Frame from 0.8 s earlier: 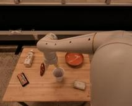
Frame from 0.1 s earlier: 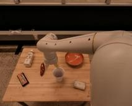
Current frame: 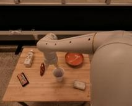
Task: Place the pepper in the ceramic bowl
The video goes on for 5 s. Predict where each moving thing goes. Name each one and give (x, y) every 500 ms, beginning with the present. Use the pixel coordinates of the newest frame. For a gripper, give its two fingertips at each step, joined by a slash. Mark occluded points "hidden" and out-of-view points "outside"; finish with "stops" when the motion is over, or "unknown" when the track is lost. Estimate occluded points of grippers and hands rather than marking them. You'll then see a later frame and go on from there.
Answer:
dark red pepper: (42, 69) (42, 69) (42, 69) (42, 69) (42, 69) (42, 69) (42, 69) (42, 69) (42, 68) (41, 63) (48, 54)
robot's right gripper: (46, 70)/(59, 68) (46, 70)/(59, 68) (46, 70)/(59, 68) (43, 68)/(56, 66) (33, 65)/(45, 62) (35, 66)/(45, 62) (36, 69)/(46, 65) (38, 70)/(46, 67) (42, 69)/(43, 69) (41, 63)/(42, 63) (47, 53)/(48, 53)

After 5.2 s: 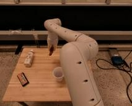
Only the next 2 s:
dark red pepper: (52, 50) (65, 50) (71, 52) (70, 54) (71, 57)
robot's right gripper: (52, 51)/(53, 51) (66, 50)/(66, 50) (70, 52)/(75, 52) (66, 52)/(78, 53) (67, 52)/(79, 53)

